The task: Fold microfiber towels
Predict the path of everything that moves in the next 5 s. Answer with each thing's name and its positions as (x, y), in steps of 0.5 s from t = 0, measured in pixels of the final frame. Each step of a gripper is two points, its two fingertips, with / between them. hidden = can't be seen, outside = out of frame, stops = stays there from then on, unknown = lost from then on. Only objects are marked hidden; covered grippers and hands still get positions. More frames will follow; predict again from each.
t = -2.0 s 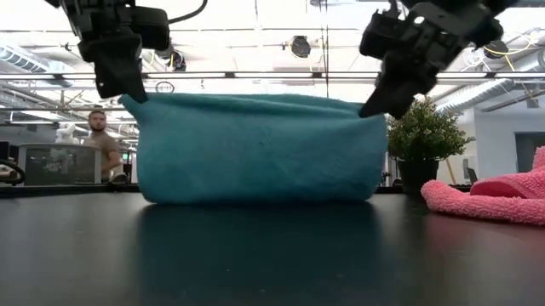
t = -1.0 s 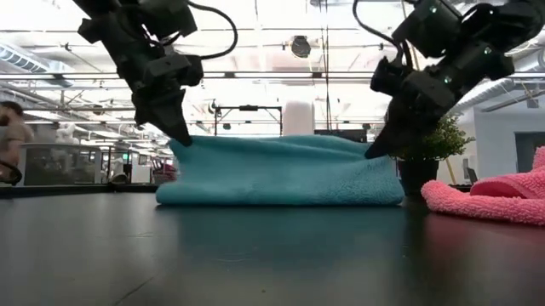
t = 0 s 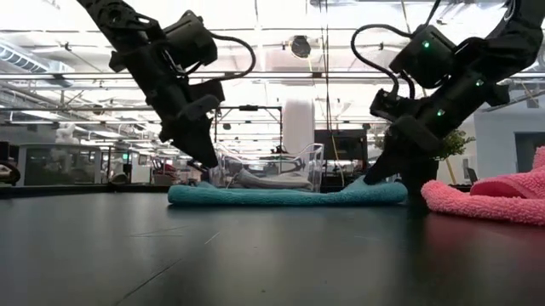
teal microfiber towel: (290, 195) (289, 196) (289, 196) (288, 196) (286, 196) (285, 196) (282, 197) (278, 197) stops
left gripper: (210, 168)/(217, 164) (210, 166)/(220, 161) (175, 168)/(184, 164) (178, 176)/(189, 172) (170, 202)/(182, 198) (168, 202)/(179, 199) stops
right gripper: (369, 184)/(364, 180) (370, 167)/(367, 163) (365, 153)/(362, 148) (363, 150)/(358, 145) (355, 146)/(351, 142) (353, 159)/(348, 155) (353, 183)/(347, 179) (355, 191)/(349, 188) (356, 190)/(350, 186) (344, 183)/(338, 178) (347, 190)/(341, 187)

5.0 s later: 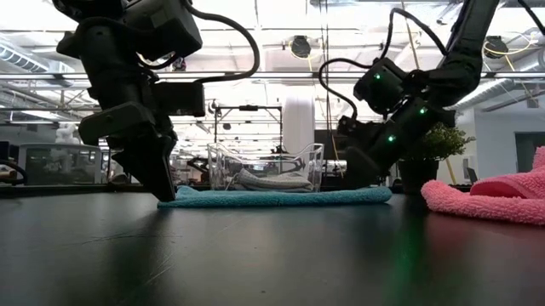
left gripper: (165, 202)/(175, 200) (165, 202)/(175, 200) (165, 202)/(174, 200) (164, 202)/(174, 200) (157, 202)/(166, 200) (153, 197)/(162, 195) (172, 185)/(180, 183) (178, 191)/(186, 189) (178, 193)/(185, 190) (179, 194)/(186, 191) (173, 194)/(180, 191)
right gripper: (347, 190)/(341, 187) (348, 176)/(343, 173) (350, 179)/(345, 176) (357, 189)/(352, 185) (367, 196)/(361, 192) (370, 189)/(363, 186) (358, 174)/(351, 170) (357, 178)/(350, 173) (357, 190)/(349, 186) (356, 195)/(350, 191) (356, 195)/(350, 191)

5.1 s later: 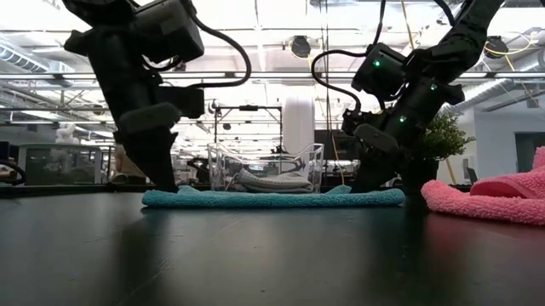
teal microfiber towel: (273, 199) (272, 199) (285, 196) (302, 190) (313, 189) (319, 188) (316, 179) (299, 167) (284, 176) (266, 180) (257, 183)
left gripper: (171, 194)/(178, 191) (160, 194)/(168, 192) (168, 194)/(176, 192) (175, 194)/(183, 192) (191, 194)/(200, 191) (203, 196)/(212, 191) stops
right gripper: (356, 195)/(350, 191) (358, 195)/(352, 191) (360, 188)/(355, 184) (358, 167)/(354, 163) (360, 165)/(355, 160) (361, 163)/(356, 159) (348, 142)/(344, 138) (313, 110)/(309, 106) (275, 121)/(271, 117) (250, 132)/(245, 128) (254, 143)/(248, 135)

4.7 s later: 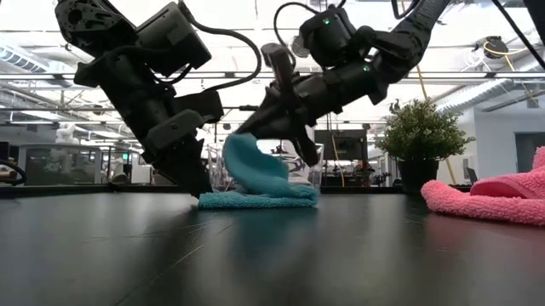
teal microfiber towel: (259, 181) (256, 184) (254, 186) (254, 186) (254, 186) (254, 185) (254, 183) (261, 179) (274, 172) (273, 171) (262, 172)
right gripper: (239, 137)/(235, 133) (264, 147)/(257, 137) (285, 161)/(275, 149) (291, 185)/(275, 179) (281, 177)/(273, 170) (279, 177)/(272, 170) (277, 176)/(271, 171) (285, 159)/(281, 155) (304, 130)/(300, 125) (297, 122)/(292, 117) (264, 125)/(259, 120)

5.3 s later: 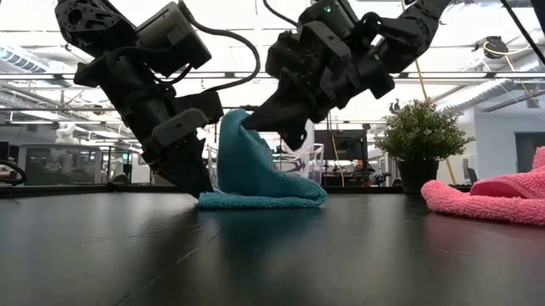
teal microfiber towel: (255, 172) (248, 167) (250, 173) (250, 173) (250, 173) (250, 173) (252, 174) (254, 175) (282, 175) (319, 177) (326, 189)
right gripper: (246, 129)/(241, 124) (240, 116)/(235, 111) (258, 133)/(244, 117) (284, 104)/(281, 89) (272, 126)/(266, 112) (264, 144)/(256, 131) (269, 143)/(262, 134) (274, 143)/(268, 136) (335, 141)/(330, 136) (408, 138)/(401, 135) (373, 137)/(365, 132)

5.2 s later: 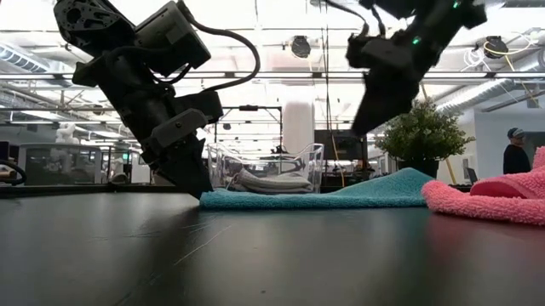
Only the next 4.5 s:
teal microfiber towel: (329, 194) (319, 194) (310, 195) (304, 196) (299, 195) (297, 194) (292, 197) stops
left gripper: (204, 200)/(214, 195) (215, 189)/(224, 184) (227, 178)/(235, 173) (217, 197)/(227, 194) stops
right gripper: (359, 137)/(351, 131) (386, 158)/(370, 150) (412, 179)/(388, 168) (403, 184)/(391, 176) (376, 174)/(370, 170) (369, 171)/(364, 167) (370, 167)/(364, 162) (375, 170)/(369, 165) (392, 191)/(385, 185) (397, 196)/(389, 191)

